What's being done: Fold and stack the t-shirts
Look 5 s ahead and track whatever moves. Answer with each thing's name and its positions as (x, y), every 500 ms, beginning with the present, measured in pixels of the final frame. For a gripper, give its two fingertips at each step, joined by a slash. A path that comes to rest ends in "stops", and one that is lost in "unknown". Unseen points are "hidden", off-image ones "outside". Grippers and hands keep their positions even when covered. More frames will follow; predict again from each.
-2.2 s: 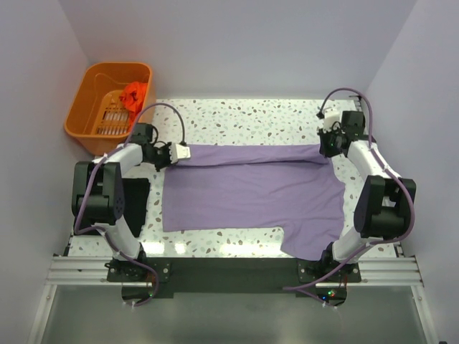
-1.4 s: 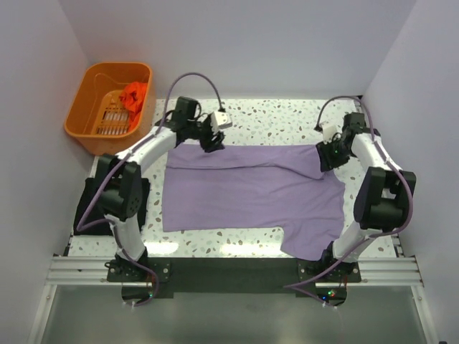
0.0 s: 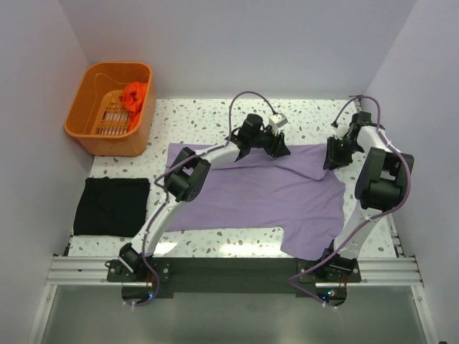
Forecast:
robot's left gripper: (286, 148)/(290, 153) (290, 149)/(291, 150) (288, 148)/(290, 150) (288, 150)/(290, 152) (284, 150)/(288, 152) (283, 150)/(287, 152) (288, 155)/(289, 156) (287, 160)/(288, 160) (283, 171)/(283, 172) (276, 177)/(276, 183) (230, 140)/(234, 147)
robot's right gripper: (324, 168)/(329, 169) (325, 167)/(326, 167) (325, 166)/(325, 166) (325, 165)/(325, 165) (324, 165)/(325, 165) (324, 165)/(325, 165) (324, 165)/(324, 165) (323, 167)/(323, 167) (322, 181)/(322, 181) (320, 194)/(324, 191) (323, 146)/(327, 146)

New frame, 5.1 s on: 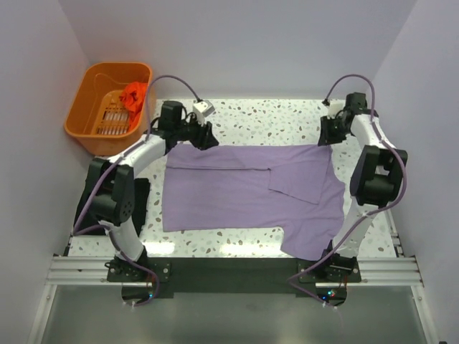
purple t-shirt: (257, 193) (257, 193) (250, 171) (250, 169) (250, 168) (250, 168) (250, 168) (249, 167) (249, 166) (248, 170) (248, 171)
robot's left gripper: (213, 138)/(219, 143) (188, 159)/(193, 161) (180, 136)/(186, 138) (176, 122)/(189, 128) (175, 164)/(182, 177) (172, 189)/(177, 203) (168, 186)/(174, 197) (167, 188)/(168, 195) (164, 195)/(164, 203) (163, 201)/(163, 201) (160, 193)/(160, 193)
robot's right gripper: (318, 145)/(322, 144) (323, 157)/(325, 156) (319, 141)/(320, 140) (305, 125)/(325, 117) (315, 198)/(324, 185) (316, 235)/(318, 222) (315, 226)/(316, 223) (309, 216)/(309, 216) (311, 214)/(311, 214) (315, 215)/(315, 214) (321, 209)/(321, 209)

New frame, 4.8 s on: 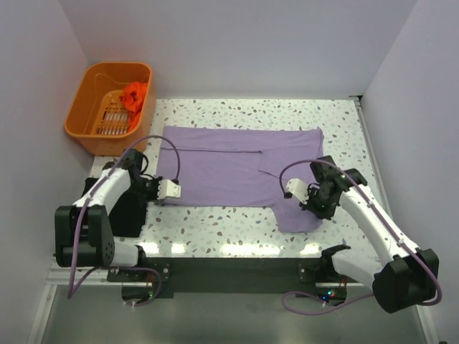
purple t-shirt: (248, 173) (247, 167) (246, 160) (244, 158) (244, 156) (244, 155) (244, 155) (244, 155) (244, 155) (244, 154) (247, 151)
robot's left gripper: (160, 201)/(160, 201) (163, 176)/(163, 176) (166, 163)/(166, 163) (166, 154)/(166, 154) (163, 151)/(163, 151) (163, 150)/(163, 150) (163, 150)/(163, 150) (163, 150)/(164, 153) (159, 140)/(166, 150) (163, 165)/(169, 172) (164, 167)/(171, 173)
robot's right gripper: (320, 216)/(320, 216) (317, 180)/(317, 179) (315, 159)/(315, 159) (311, 148)/(312, 148) (314, 142)/(314, 142) (312, 141)/(312, 141) (310, 141)/(310, 141) (310, 143)/(312, 140) (319, 155)/(326, 150) (323, 177)/(326, 175) (330, 158)/(332, 157)

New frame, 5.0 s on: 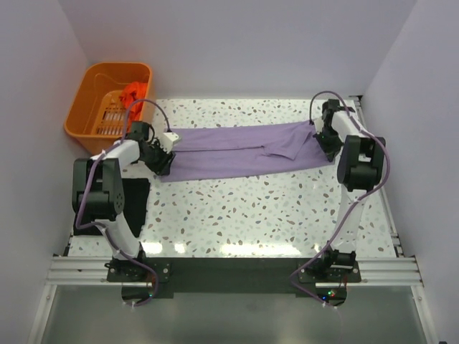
purple t-shirt: (247, 151) (250, 150) (250, 159) (247, 176) (246, 175) (243, 167) (245, 175) (251, 192) (251, 190) (250, 180) (250, 179)
robot's left gripper: (164, 167)/(170, 173) (184, 166)/(188, 174) (205, 201)/(205, 207) (229, 179)/(231, 189) (204, 173)/(209, 181) (219, 192)/(220, 202) (230, 197)/(230, 204) (251, 231)/(250, 242) (226, 177)/(231, 185) (206, 172)/(212, 176) (223, 152)/(229, 155)
robot's right gripper: (331, 160)/(331, 160) (330, 145)/(339, 142) (330, 150)/(338, 147) (320, 161)/(323, 160) (306, 152)/(306, 152) (289, 129)/(290, 128) (289, 115)/(293, 111) (298, 135)/(300, 134) (279, 149)/(279, 149) (265, 131)/(266, 131) (270, 119)/(271, 117)

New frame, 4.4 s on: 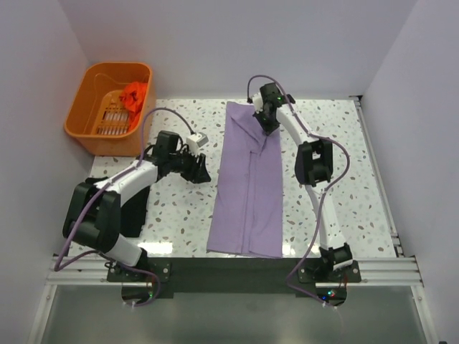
purple t-shirt: (250, 180) (250, 179) (249, 177) (248, 168) (247, 165) (247, 165) (247, 165) (247, 165) (247, 164) (246, 160) (245, 157)
robot's left gripper: (205, 175)/(211, 179) (219, 152)/(225, 155) (227, 152)/(232, 155) (223, 144)/(227, 146) (218, 139)/(224, 141) (212, 119)/(218, 132) (219, 218)/(215, 234) (220, 225)/(216, 239) (223, 227)/(221, 232) (223, 234)/(223, 234) (221, 206)/(221, 206)
robot's right gripper: (267, 134)/(268, 134) (269, 121)/(272, 119) (269, 142)/(269, 141) (266, 137)/(266, 137) (263, 133)/(265, 132) (261, 111)/(276, 98) (283, 212)/(283, 196) (280, 236)/(276, 224) (274, 234)/(272, 227) (269, 236)/(269, 236) (269, 208)/(269, 208)

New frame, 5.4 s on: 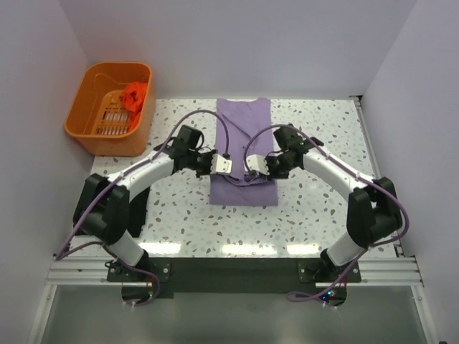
purple t-shirt: (244, 154) (244, 148) (245, 146) (245, 146) (245, 146) (245, 146) (244, 145) (244, 139) (244, 174) (245, 195) (243, 186)
robot's left gripper: (221, 172)/(221, 172) (226, 150)/(226, 150) (225, 148)/(225, 148) (218, 134)/(219, 141) (218, 170)/(218, 180) (218, 182)/(218, 192) (218, 188)/(218, 188) (216, 164)/(216, 164) (211, 207)/(211, 207) (215, 192)/(215, 192) (217, 162)/(217, 162)
robot's right gripper: (267, 177)/(267, 177) (267, 154)/(267, 154) (266, 154)/(265, 154) (272, 150)/(272, 139) (271, 185)/(270, 177) (271, 194)/(270, 187) (270, 189)/(270, 189) (269, 168)/(269, 167) (275, 208)/(275, 208) (278, 193)/(278, 193) (272, 166)/(272, 166)

